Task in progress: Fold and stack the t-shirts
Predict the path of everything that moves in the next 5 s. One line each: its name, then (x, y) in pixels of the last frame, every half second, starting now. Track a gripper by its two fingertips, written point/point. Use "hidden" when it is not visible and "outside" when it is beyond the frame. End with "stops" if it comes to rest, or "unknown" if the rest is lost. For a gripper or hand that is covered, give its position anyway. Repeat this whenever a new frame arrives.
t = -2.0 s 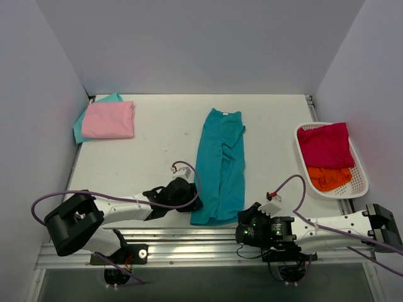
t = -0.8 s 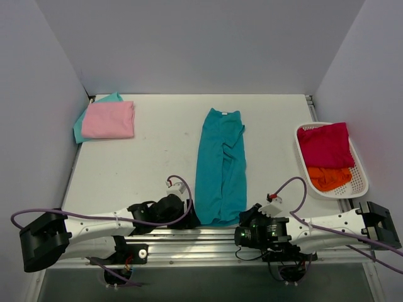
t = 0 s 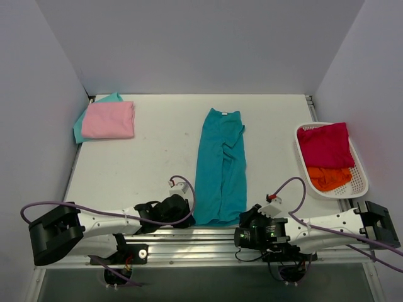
teal t-shirt: (222, 169) (216, 173) (217, 166) (219, 158) (219, 154) (219, 154) (219, 155) (218, 150) (217, 143) (212, 136) (212, 135)
robot's left gripper: (194, 221)/(195, 221) (186, 217)/(186, 217) (190, 201)/(190, 201) (191, 183)/(191, 183) (190, 174)/(190, 174) (189, 168)/(189, 168) (199, 158)/(199, 158) (204, 147)/(204, 147) (200, 142)/(200, 142) (193, 139)/(205, 134) (169, 122)/(182, 116)
robot's right gripper: (241, 215)/(241, 215) (232, 220)/(232, 220) (240, 213)/(240, 213) (237, 194)/(237, 194) (230, 170)/(230, 170) (235, 165)/(235, 165) (237, 166)/(237, 166) (238, 153)/(238, 153) (235, 149)/(235, 149) (223, 132)/(241, 139) (235, 130)/(254, 139)

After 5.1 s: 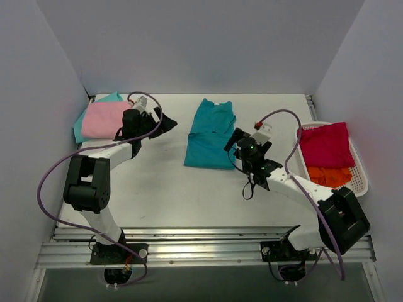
teal t-shirt: (212, 135) (212, 135) (212, 135) (212, 135) (213, 136) (213, 143) (213, 148) (212, 147) (212, 139) (216, 125) (217, 124)
robot's left gripper: (165, 129)/(177, 123) (172, 167)/(185, 160) (179, 162)/(191, 155) (183, 161)/(193, 154) (188, 163)/(192, 161) (190, 165)/(190, 165) (189, 164)/(189, 164) (186, 151)/(186, 151) (186, 138)/(186, 138) (186, 97)/(197, 89) (167, 129)/(178, 118)
robot's right gripper: (230, 140)/(249, 148) (225, 170)/(244, 177) (221, 165)/(238, 172) (225, 161)/(236, 166) (231, 164)/(232, 164) (232, 166)/(232, 166) (234, 167)/(234, 167) (233, 157)/(233, 157) (235, 148)/(235, 148) (237, 109)/(253, 119) (238, 114)/(255, 124)

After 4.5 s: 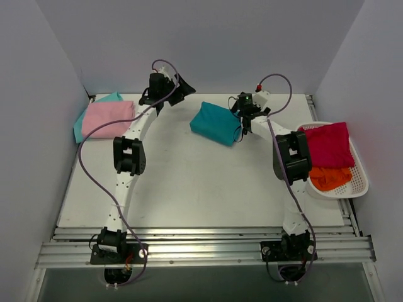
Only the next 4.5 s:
teal t-shirt: (217, 124) (217, 124) (218, 124) (219, 122) (204, 117) (172, 110) (140, 111) (118, 115) (109, 119) (108, 121)
robot's left gripper: (185, 97)/(196, 89) (168, 134)/(179, 122) (195, 144)/(203, 131) (201, 125)/(205, 119) (188, 116)/(188, 116) (152, 100)/(152, 100) (127, 102)/(128, 102) (91, 103)/(91, 103) (81, 127)/(90, 111) (45, 119)/(56, 97)
robot's right gripper: (238, 109)/(254, 118) (239, 115)/(256, 125) (250, 125)/(267, 136) (252, 127)/(270, 139) (255, 124)/(272, 137) (251, 124)/(268, 136) (248, 125)/(265, 136) (242, 128)/(259, 139) (241, 129)/(257, 139) (230, 131)/(248, 139)

